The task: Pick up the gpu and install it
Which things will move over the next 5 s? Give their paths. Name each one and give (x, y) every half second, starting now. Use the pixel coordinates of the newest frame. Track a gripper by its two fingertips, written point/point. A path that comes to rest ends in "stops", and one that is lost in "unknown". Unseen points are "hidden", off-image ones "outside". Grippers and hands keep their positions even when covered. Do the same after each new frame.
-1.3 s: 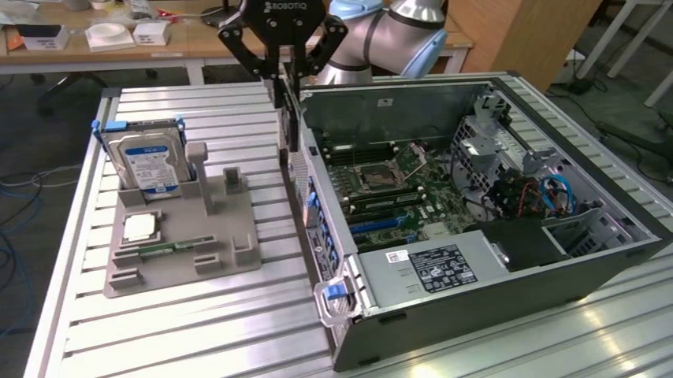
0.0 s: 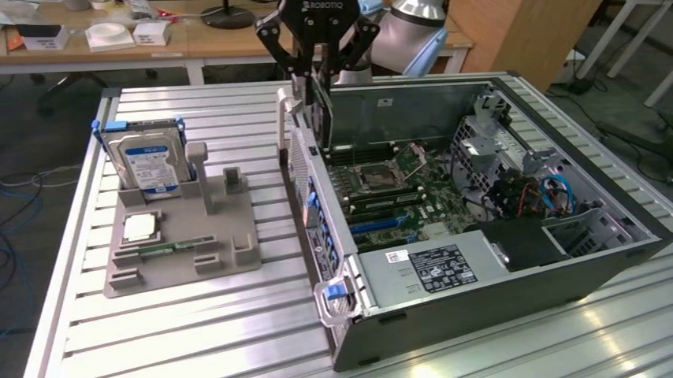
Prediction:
graphics card: (320, 106) (330, 105) (341, 104) (351, 103) (361, 103) (371, 102) (380, 101) (390, 100) (402, 99) (414, 98) (426, 98)
gripper: (322, 102)/(309, 103) (333, 101)/(320, 102) (343, 100)/(330, 101) (353, 100)/(340, 101) (363, 99)/(350, 100) (373, 98)/(361, 99) (383, 97)/(372, 98) (393, 97)/(382, 98) (406, 96)/(394, 97) (418, 95)/(407, 96) (430, 95)/(419, 95)

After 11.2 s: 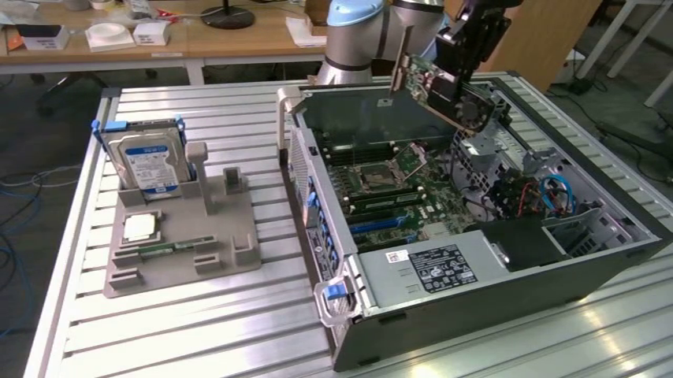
graphics card: (446, 96) (445, 96) (443, 96) (442, 96) (441, 97) (439, 98) (438, 98) (436, 100) stops

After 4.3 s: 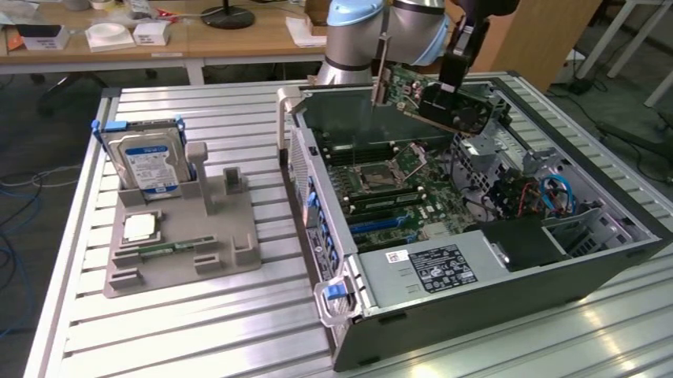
graphics card: (434, 101) (433, 102) (432, 104) (431, 105) (430, 106) (429, 108) (428, 109) (427, 111) stops
gripper: (445, 100)/(442, 105) (444, 101)/(442, 107) (443, 102)/(441, 108) (443, 104)/(441, 110) (442, 105)/(440, 112) (441, 107)/(440, 114) stops

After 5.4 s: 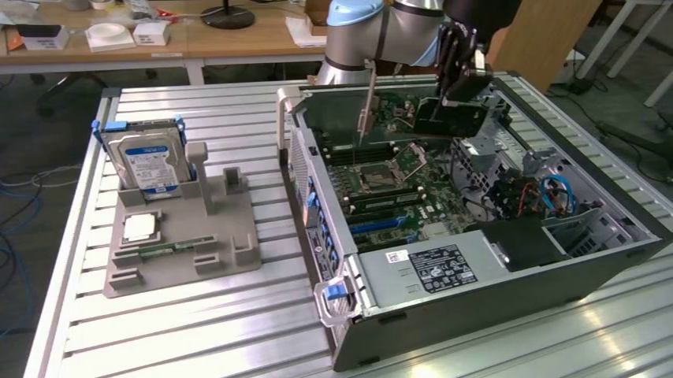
graphics card: (424, 116) (423, 117) (423, 119) (422, 120) (422, 122) (421, 125) (420, 129) (419, 133) (417, 137) (415, 142) (412, 147)
gripper: (437, 111)/(439, 119) (436, 113)/(439, 120) (435, 113)/(439, 121) (434, 114)/(439, 122) (434, 115)/(439, 122) (433, 115)/(438, 123) (431, 120)/(437, 127) (430, 125)/(435, 133) (429, 131)/(434, 138) (428, 135)/(433, 143) (426, 141)/(431, 148)

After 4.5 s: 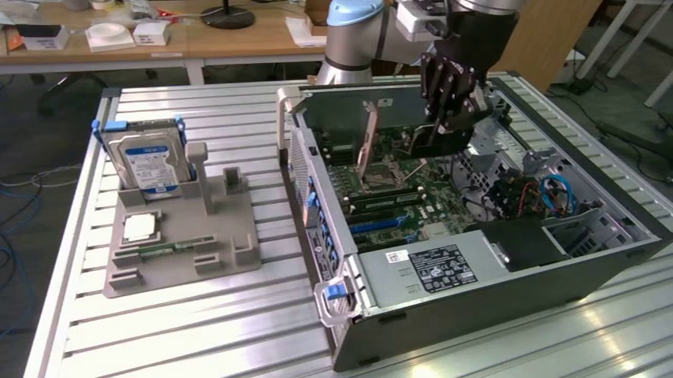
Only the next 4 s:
graphics card: (415, 142) (412, 147) (408, 152) (404, 158) (401, 163) (399, 167) (395, 171) (392, 175) (393, 179)
gripper: (428, 135)/(433, 143) (426, 141)/(431, 148) (422, 146)/(427, 153) (416, 151)/(420, 159) (413, 156)/(418, 164) (411, 160)/(416, 168) (409, 165)/(414, 173) (404, 166)/(408, 174) (405, 170)/(409, 178)

